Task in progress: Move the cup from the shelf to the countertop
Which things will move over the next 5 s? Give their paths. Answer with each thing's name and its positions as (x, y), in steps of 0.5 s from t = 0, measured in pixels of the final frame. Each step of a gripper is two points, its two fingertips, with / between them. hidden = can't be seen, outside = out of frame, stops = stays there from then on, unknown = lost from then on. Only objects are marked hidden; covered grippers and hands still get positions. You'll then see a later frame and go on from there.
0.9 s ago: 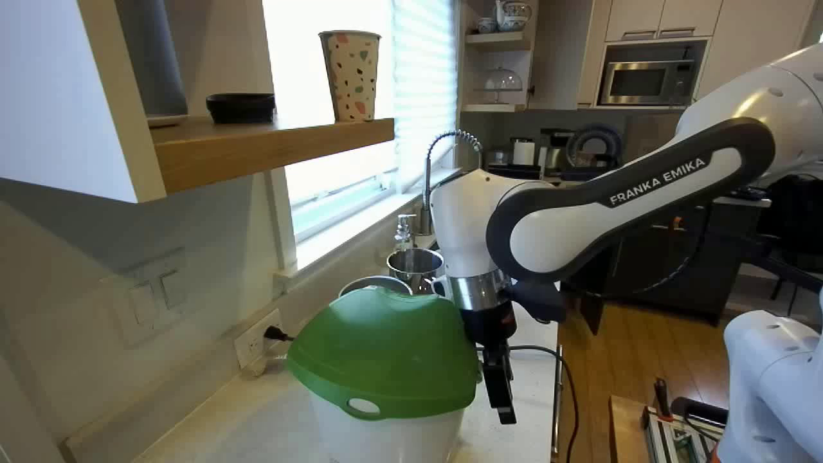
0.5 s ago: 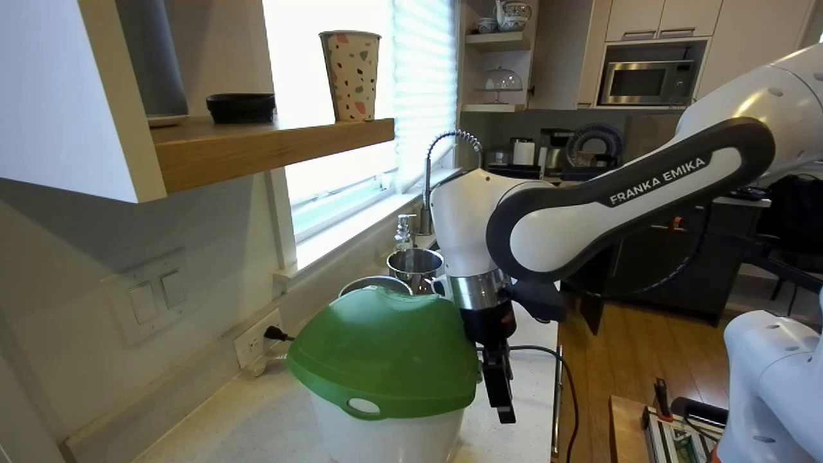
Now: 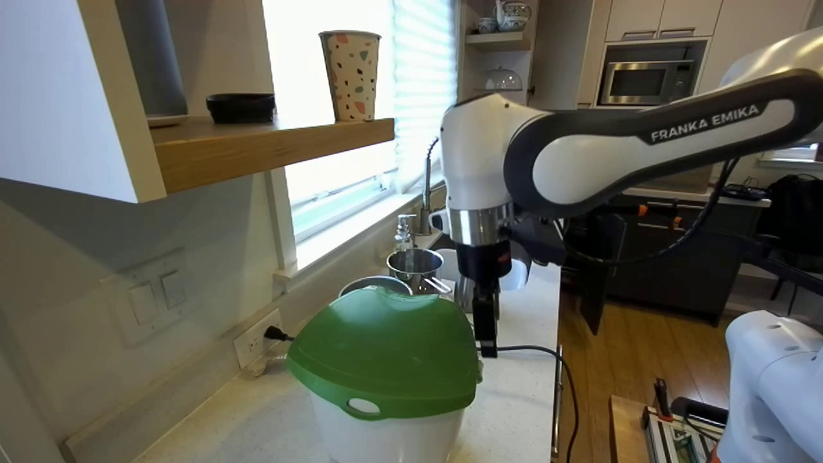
patterned paper cup: (351, 75) (351, 75) (351, 75) (351, 75) (351, 75) (351, 75) (351, 75) (356, 73) (371, 73) (408, 96) (457, 135)
gripper: (492, 319)/(490, 353) (461, 221)/(448, 248) (454, 203)/(439, 228) (446, 119)/(426, 126) (432, 58)/(408, 51) (403, 13)/outside (390, 50)/(353, 33) (383, 70)/(355, 60) (382, 75)/(376, 73) (410, 81)/(409, 81) (466, 96)/(466, 96)

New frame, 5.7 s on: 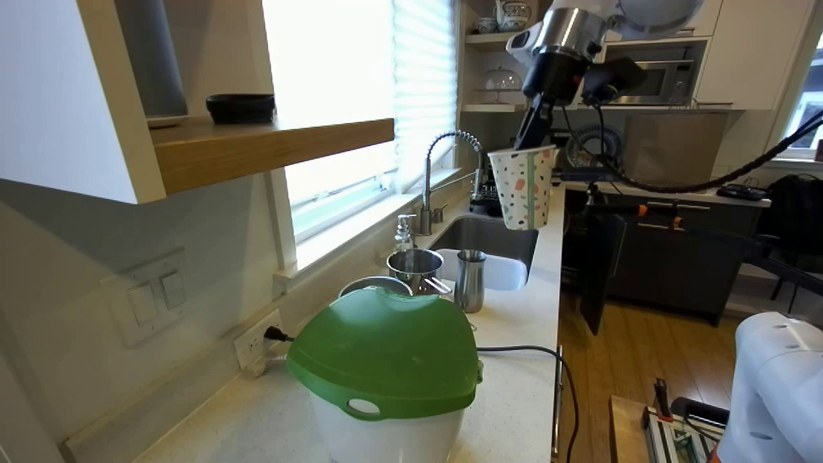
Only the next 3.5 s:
patterned paper cup: (523, 186) (520, 222) (517, 258) (512, 293) (495, 325) (496, 345) (497, 354) (496, 360)
gripper: (513, 182)/(513, 182) (522, 213)/(522, 213) (521, 223)/(521, 223) (507, 282)/(507, 283) (490, 315)/(490, 315) (497, 336)/(497, 336) (491, 323)/(489, 334) (488, 283)/(483, 301)

